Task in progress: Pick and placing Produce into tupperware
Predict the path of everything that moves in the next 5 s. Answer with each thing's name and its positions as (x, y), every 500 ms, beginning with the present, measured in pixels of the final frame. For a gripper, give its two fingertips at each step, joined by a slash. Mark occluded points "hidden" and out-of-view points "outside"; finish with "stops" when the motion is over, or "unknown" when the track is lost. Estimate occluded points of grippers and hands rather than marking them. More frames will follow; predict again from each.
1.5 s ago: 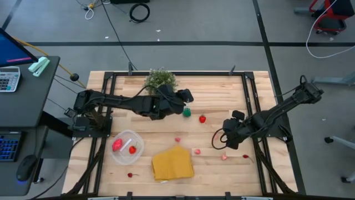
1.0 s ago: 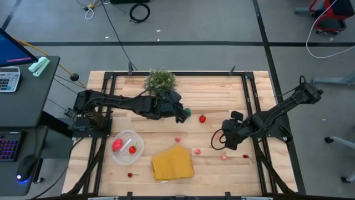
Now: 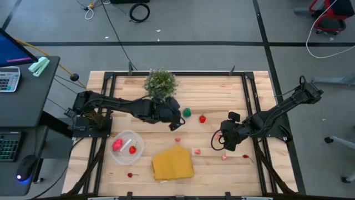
small pink produce piece: (216, 137) hidden hidden hidden hidden hidden (161, 144) (138, 147) (138, 148) (140, 148) hidden
robot's left gripper: (173, 107)/(175, 110) (175, 114)/(176, 117) (175, 119)/(176, 123) (175, 120)/(176, 123) (173, 123)/(174, 125) (169, 110)/(170, 112) (166, 95)/(166, 96) (164, 96)/(165, 96) (163, 96)/(163, 97) (156, 106)/(157, 106) (162, 131)/(162, 132)
robot's right gripper: (219, 135)/(221, 129) (219, 137)/(219, 130) (215, 139)/(216, 132) (216, 139)/(217, 132) (215, 138)/(216, 134) (188, 142)/(188, 140) (154, 150)/(153, 147) (136, 148)/(136, 145) (136, 153)/(134, 145) (159, 148)/(157, 141) (195, 139)/(195, 132)

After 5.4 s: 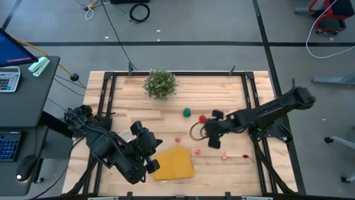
red strawberry: (202, 119) (202, 119) (202, 119) (202, 119) (202, 119) (203, 121) (195, 123) hidden hidden hidden hidden
robot's left gripper: (163, 140)/(163, 141) (164, 135)/(164, 136) (165, 134)/(165, 135) (164, 133)/(165, 134) (164, 133)/(165, 134) (164, 134)/(165, 134) (165, 134)/(165, 134) (167, 125)/(167, 125) (166, 124)/(166, 125) (166, 125)/(166, 126) (166, 127)/(167, 128)
robot's right gripper: (205, 134)/(206, 128) (206, 118)/(208, 113) (203, 113)/(206, 110) (201, 114)/(204, 111) (199, 116)/(201, 113) (200, 116)/(200, 116) (183, 126)/(183, 126) (142, 150)/(142, 150) (129, 146)/(129, 145) (137, 146)/(137, 142) (185, 135)/(184, 131)

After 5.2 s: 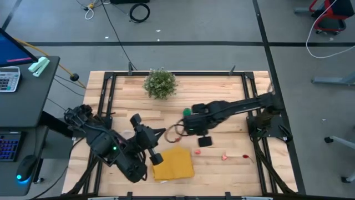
green toy vegetable: (187, 112) (187, 112) hidden hidden hidden hidden hidden (139, 165) hidden hidden hidden
robot's left gripper: (165, 129)/(166, 130) (160, 134)/(160, 134) stops
robot's right gripper: (198, 131)/(197, 127) (219, 130)/(218, 127) (205, 120)/(203, 112) (190, 119)/(186, 110) (187, 118)/(183, 109) (187, 118)/(184, 110) (178, 127)/(177, 120) (151, 161)/(147, 151) (126, 157)/(124, 148) (130, 153)/(128, 142) (136, 148)/(134, 141)

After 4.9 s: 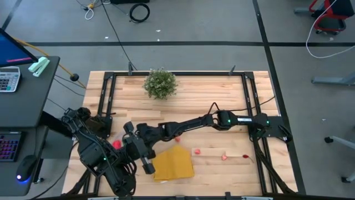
robot's left gripper: (160, 136)/(161, 136) (160, 135)/(161, 136) (161, 138)/(161, 138) (154, 162)/(154, 162) (149, 196)/(149, 196) (136, 193)/(137, 194) (131, 182)/(136, 186) (126, 178)/(130, 180) (127, 174)/(131, 175) (128, 174)/(130, 175) (148, 168)/(148, 168)
robot's right gripper: (136, 150)/(134, 141) (133, 144)/(133, 144) (141, 145)/(141, 145) (176, 132)/(176, 132) (200, 134)/(200, 134) (210, 126)/(210, 126) stops

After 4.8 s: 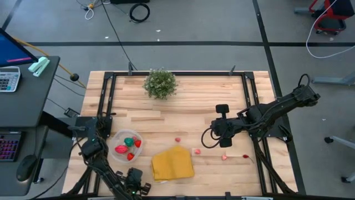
small pink produce piece: (197, 152) (197, 152) (197, 152) (197, 152) (197, 152) (197, 152) (197, 152) (197, 152) (197, 152) (192, 150) (178, 145)
robot's left gripper: (134, 175)/(134, 175) (152, 157)/(153, 157) (155, 147)/(155, 147) (130, 144)/(130, 144) (130, 149)/(131, 150) (129, 146)/(133, 150) (138, 132)/(141, 137) (141, 126)/(145, 130) stops
robot's right gripper: (211, 127)/(211, 126) (209, 127)/(209, 127) (209, 127)/(209, 127) (209, 127)/(209, 127) (209, 127)/(209, 127) (209, 128)/(209, 125) (204, 142)/(204, 135) (198, 149)/(198, 143) (198, 153)/(198, 147) (196, 152)/(196, 147) (190, 150)/(190, 148)

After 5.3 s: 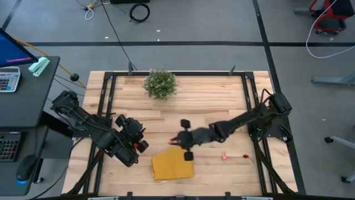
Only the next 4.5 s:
small pink produce piece: (170, 142) hidden hidden hidden (135, 151) hidden hidden hidden hidden hidden
robot's left gripper: (143, 125)/(146, 128) (144, 125)/(147, 128) (144, 124)/(147, 127) (135, 122)/(137, 124) (137, 126)/(138, 127) (139, 133)/(140, 133) (149, 141)/(150, 142) (153, 144)/(154, 145) stops
robot's right gripper: (171, 144)/(171, 141) (141, 153)/(141, 150) (132, 153)/(131, 148) (141, 149)/(139, 142) (168, 134)/(167, 128) (191, 122)/(192, 116) (226, 134)/(227, 128) (240, 151)/(241, 144) (243, 159)/(245, 152) (242, 159)/(244, 153)

